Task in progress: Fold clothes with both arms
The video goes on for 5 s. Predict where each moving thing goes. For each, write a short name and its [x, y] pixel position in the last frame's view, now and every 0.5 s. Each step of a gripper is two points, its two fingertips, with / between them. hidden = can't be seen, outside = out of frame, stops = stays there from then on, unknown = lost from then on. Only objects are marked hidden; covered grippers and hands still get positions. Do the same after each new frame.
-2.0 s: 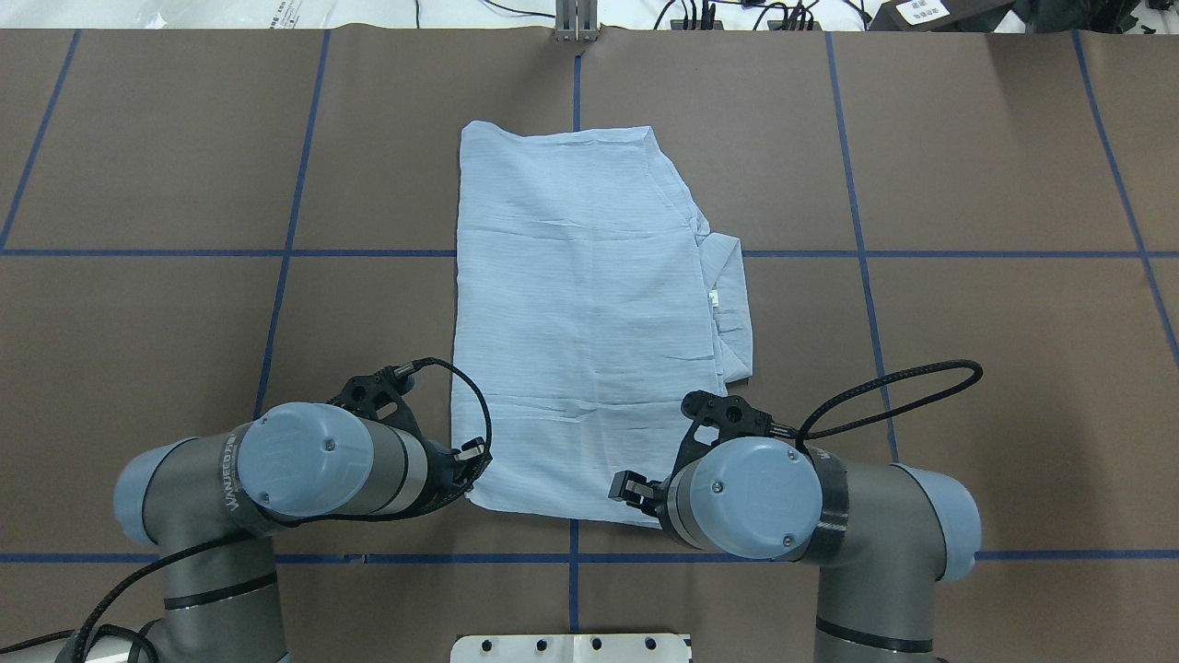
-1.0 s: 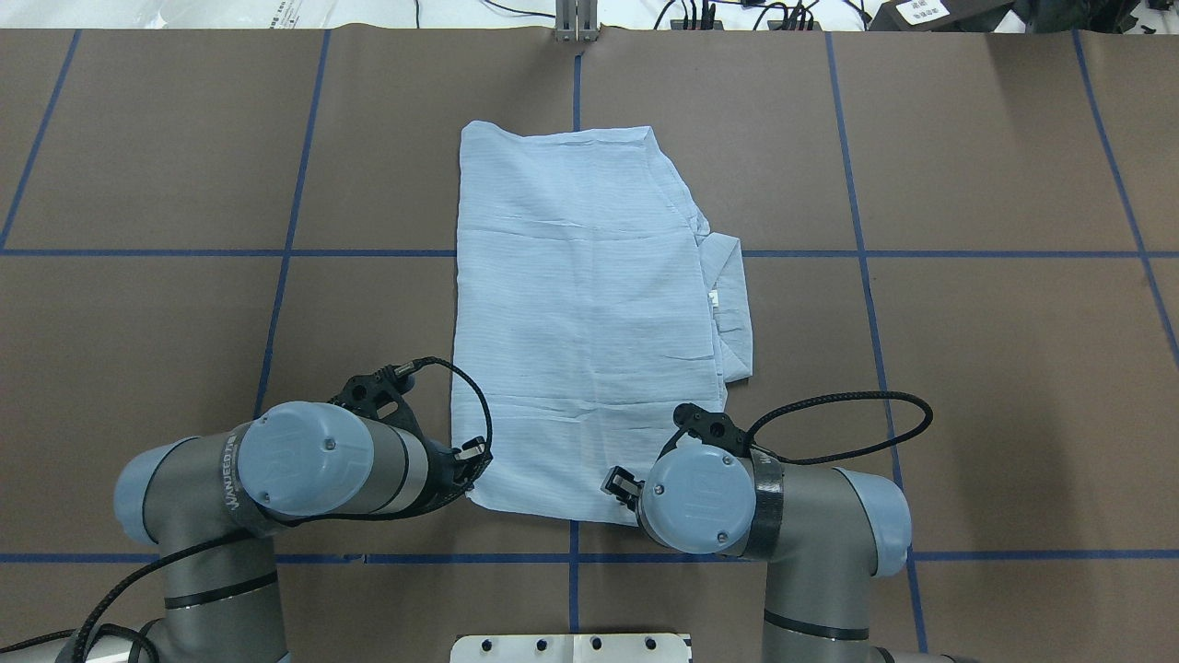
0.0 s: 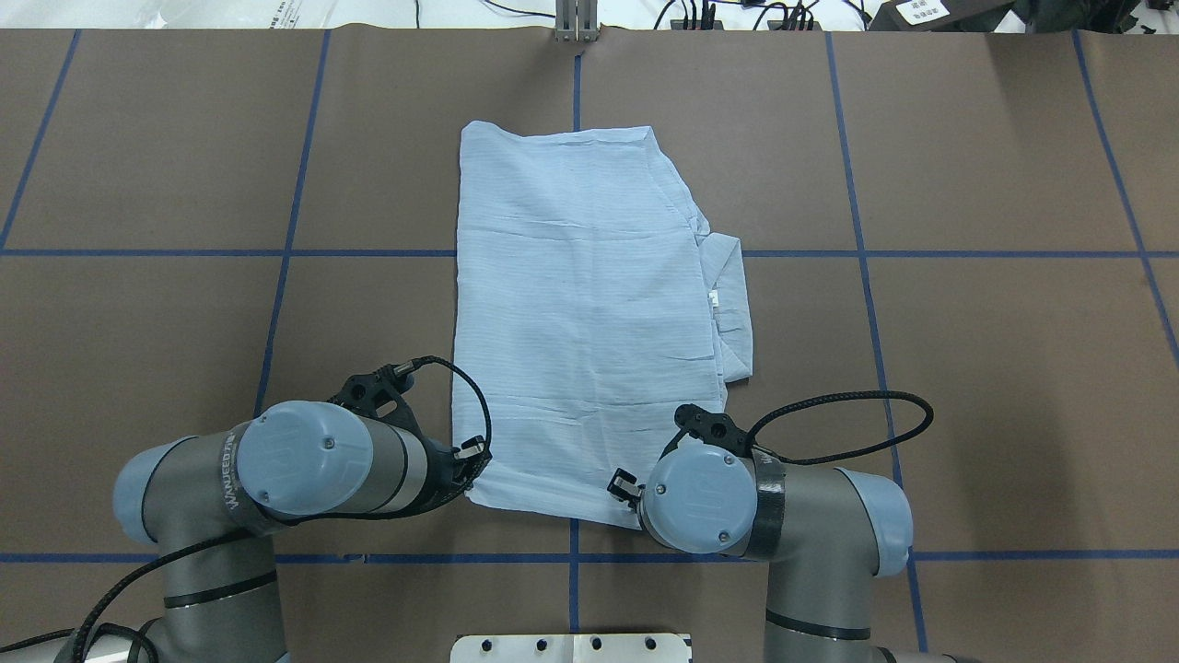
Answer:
light blue shirt: [589, 326] [589, 326] [589, 326] [589, 326] [589, 326] [589, 326] [589, 326] [589, 327] [589, 332] [582, 387] [575, 440]
robot's left gripper: [467, 481]/[467, 481] [467, 481]/[467, 481] [466, 482]/[466, 481] [466, 482]/[466, 482] [465, 482]/[465, 481] [465, 482]/[465, 481] [464, 482]/[465, 481] [468, 480]/[468, 480] [458, 487]/[458, 487] [445, 559]/[445, 559] [448, 625]/[448, 624]
robot's right gripper: [643, 504]/[684, 527] [635, 499]/[699, 535] [636, 500]/[700, 535] [641, 503]/[698, 535] [641, 507]/[690, 534] [642, 506]/[686, 530] [660, 512]/[661, 513] [656, 502]/[656, 502] [661, 497]/[662, 497] [666, 542]/[668, 543] [661, 611]/[662, 611]

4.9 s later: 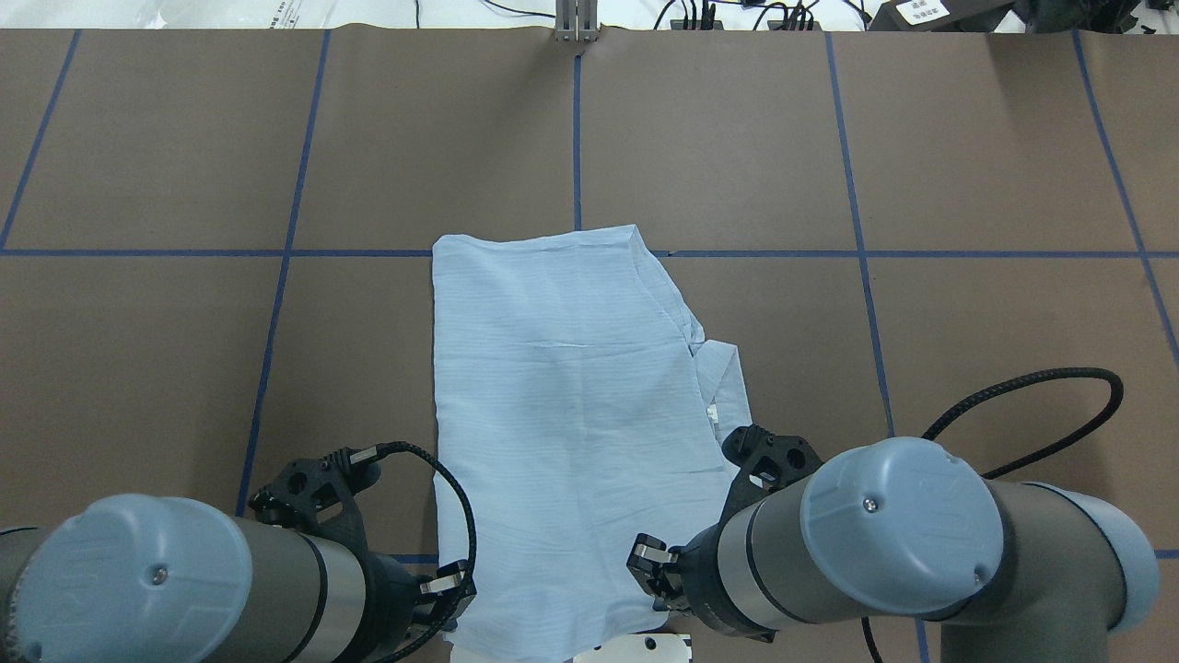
light blue shirt: [575, 446] [577, 415] [578, 385] [573, 363] [572, 356] stops
robot's left gripper: [449, 621]/[449, 621] [440, 559]/[440, 559] [432, 384]/[432, 383] [438, 284]/[438, 284] [439, 261]/[439, 260] [430, 259]/[447, 251] [367, 238]/[430, 209] [260, 195]/[331, 177] [0, 109]/[82, 117] outside outside
robot's right gripper: [662, 608]/[663, 609] [653, 507]/[654, 508] [629, 354]/[630, 355] [606, 263]/[607, 263] [604, 245]/[605, 245] [588, 229]/[613, 240] [565, 195]/[629, 225] [659, 160]/[730, 174] [918, 124]/[998, 109] [1162, 183]/outside outside

